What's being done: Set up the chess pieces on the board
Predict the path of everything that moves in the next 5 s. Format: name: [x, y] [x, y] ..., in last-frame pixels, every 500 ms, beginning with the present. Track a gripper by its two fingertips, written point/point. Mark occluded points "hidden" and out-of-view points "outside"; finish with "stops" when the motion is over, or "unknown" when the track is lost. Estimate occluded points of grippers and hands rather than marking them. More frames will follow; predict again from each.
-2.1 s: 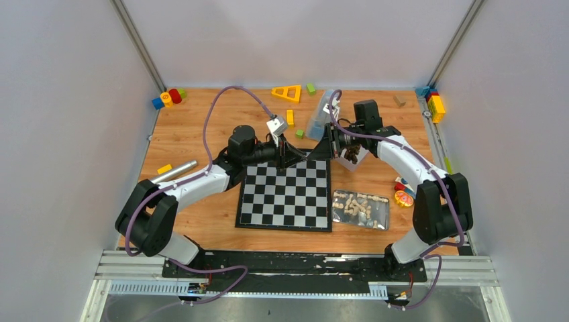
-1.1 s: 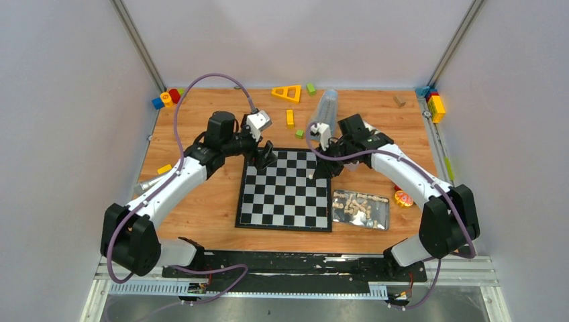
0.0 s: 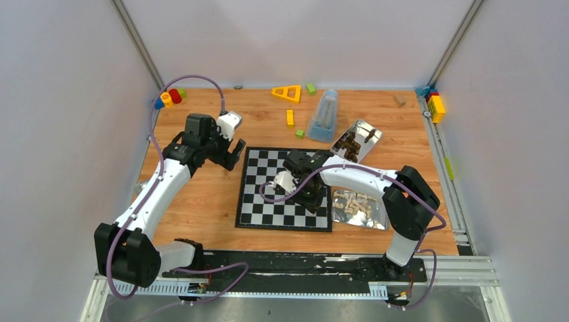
light wooden pawn: [353, 212] [353, 212] [353, 212] hidden hidden hidden [321, 185] [314, 183] stops
robot's left gripper: [217, 145]/[238, 158] [216, 145]/[237, 158] [216, 144]/[237, 157] [217, 144]/[238, 158] [220, 145]/[239, 159] [248, 151]/[259, 168] [294, 164]/[296, 182] [308, 172]/[307, 186] [312, 176]/[311, 185] [311, 176]/[310, 186] [311, 182]/[310, 184]
robot's right gripper: [313, 212]/[314, 209] [310, 215]/[314, 202] [336, 204]/[344, 192] [350, 215]/[357, 207] [355, 213]/[357, 211] [347, 202]/[349, 200] [324, 184]/[325, 182] stops

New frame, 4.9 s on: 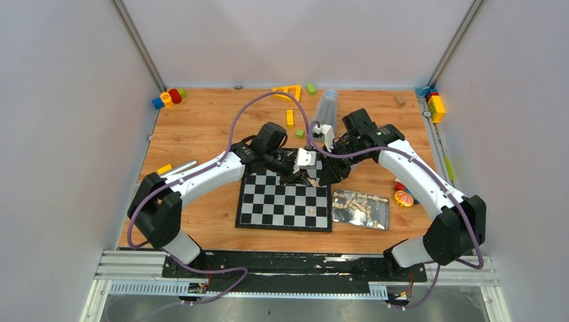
light wooden pawn: [313, 182] [303, 181] hidden hidden hidden hidden hidden [300, 209] hidden hidden hidden
tall light wooden chess piece: [349, 202] [349, 202] [349, 202] [349, 202] [349, 202] [349, 202] [334, 204] [304, 208] hidden hidden hidden
robot's left gripper: [311, 182]/[310, 184] [302, 183]/[302, 186] [295, 210]/[295, 212] [299, 205]/[299, 207] [297, 209]/[297, 211] [299, 203]/[297, 214] [287, 189]/[285, 214] [239, 159]/[251, 182] [210, 150]/[230, 164] stops
robot's right gripper: [320, 183]/[321, 181] [332, 183]/[333, 181] [339, 187]/[341, 185] [341, 191]/[343, 189] [341, 191]/[343, 189] [341, 192]/[343, 190] [336, 195]/[338, 193] [309, 207]/[310, 204] [301, 217]/[302, 214] [302, 219]/[302, 217] [298, 218]/[298, 215]

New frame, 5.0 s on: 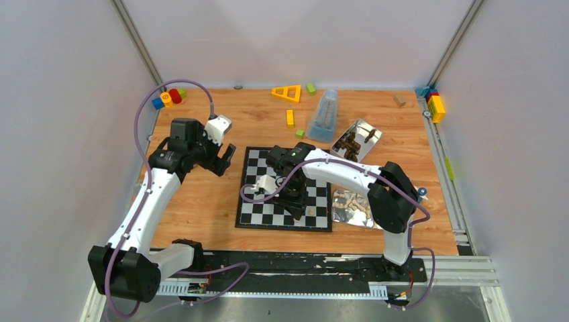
light wooden chess piece: [363, 207] hidden hidden [363, 207] [363, 207] [363, 207] [363, 207] [365, 197] [344, 197] [318, 211] [312, 221]
robot's left gripper: [209, 149]/[229, 163] [208, 150]/[229, 163] [208, 150]/[229, 163] [213, 151]/[232, 165] [225, 157]/[241, 173] [227, 158]/[242, 174] [227, 158]/[242, 174] [226, 158]/[242, 174] [224, 158]/[240, 173] [212, 152]/[231, 166] [209, 151]/[230, 165]
robot's right gripper: [298, 218]/[298, 215] [292, 219]/[292, 216] [289, 223]/[291, 208] [321, 194]/[328, 181] [358, 207]/[367, 200] [361, 203]/[367, 198] [362, 204]/[365, 202] [364, 194]/[367, 192] [340, 195]/[342, 192] [314, 213]/[315, 210] [311, 220]/[312, 216]

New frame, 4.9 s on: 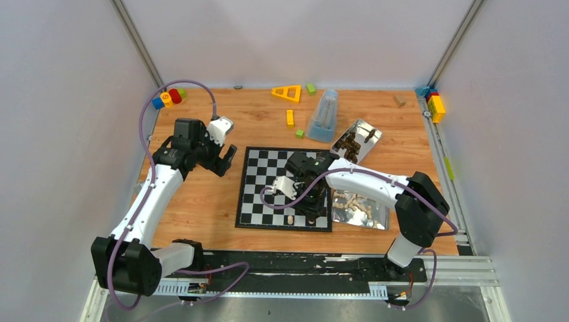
light wooden pawn: [368, 213] [368, 213] [368, 213] [368, 213] [368, 213] [368, 213] [368, 213] [366, 199] [341, 198] [325, 204] [321, 211]
robot's left gripper: [209, 151]/[230, 165] [210, 151]/[230, 165] [210, 151]/[230, 165] [210, 151]/[230, 165] [213, 152]/[233, 165] [215, 152]/[234, 166] [215, 152]/[234, 166] [221, 153]/[238, 168] [223, 150]/[239, 167] [211, 149]/[231, 164] [211, 151]/[231, 165]
robot's right gripper: [312, 220]/[312, 216] [310, 219]/[311, 216] [311, 222]/[312, 217] [315, 214]/[319, 200] [353, 208]/[361, 201] [365, 209]/[370, 205] [368, 208]/[369, 206] [367, 195]/[369, 194] [345, 189]/[347, 187] [322, 205]/[323, 204] [321, 209]/[322, 207]

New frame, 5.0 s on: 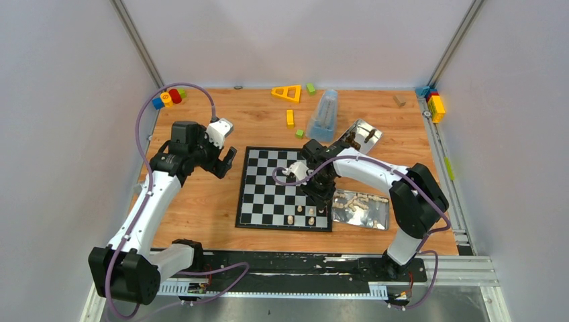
robot's left gripper: [211, 151]/[231, 165] [211, 151]/[231, 165] [211, 151]/[231, 165] [212, 151]/[232, 166] [213, 151]/[232, 166] [229, 154]/[243, 172] [264, 159]/[269, 179] [333, 177]/[329, 191] [352, 193]/[347, 204] [357, 197]/[351, 208] [358, 200]/[356, 205]
robot's right gripper: [321, 209]/[321, 207] [321, 214]/[327, 203] [352, 202]/[360, 196] [361, 211]/[368, 206] [363, 208]/[365, 207] [368, 209]/[370, 207] [364, 210]/[365, 208] stops

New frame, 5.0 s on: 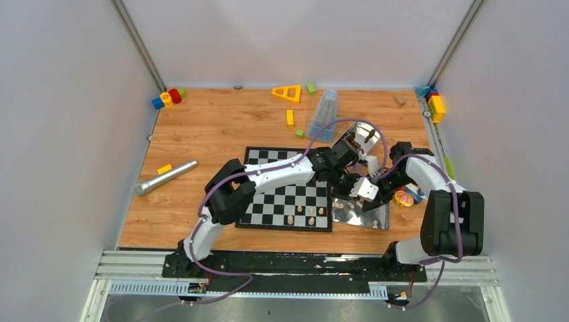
light wooden chess piece: hidden [352, 199] [350, 198] [339, 190] [338, 185] [342, 182] [343, 181] [345, 181] [344, 180] [331, 174] [291, 155]
light wooden pawn: [359, 207] [359, 207] [359, 207] [359, 207] [359, 207] [351, 190] [348, 184] [348, 184] [348, 184] [349, 183] [328, 185]
robot's left gripper: [358, 201]/[356, 205] [356, 203]/[354, 205] [357, 197]/[356, 199] [341, 186]/[340, 188] [342, 177]/[343, 180] [345, 174]/[346, 176] [348, 173]/[348, 175] [349, 173]/[349, 175] [349, 173]/[350, 175] [335, 166]/[336, 168] [283, 144]/[284, 146]
robot's right gripper: [363, 210]/[365, 209] [366, 212]/[368, 211] [366, 215]/[368, 214] [366, 215]/[368, 214] [361, 210]/[372, 206] [355, 196]/[363, 188] [351, 188]/[356, 181] [351, 185]/[352, 182] [350, 185]/[351, 184] [355, 185]/[356, 184] [328, 187]/[329, 185]

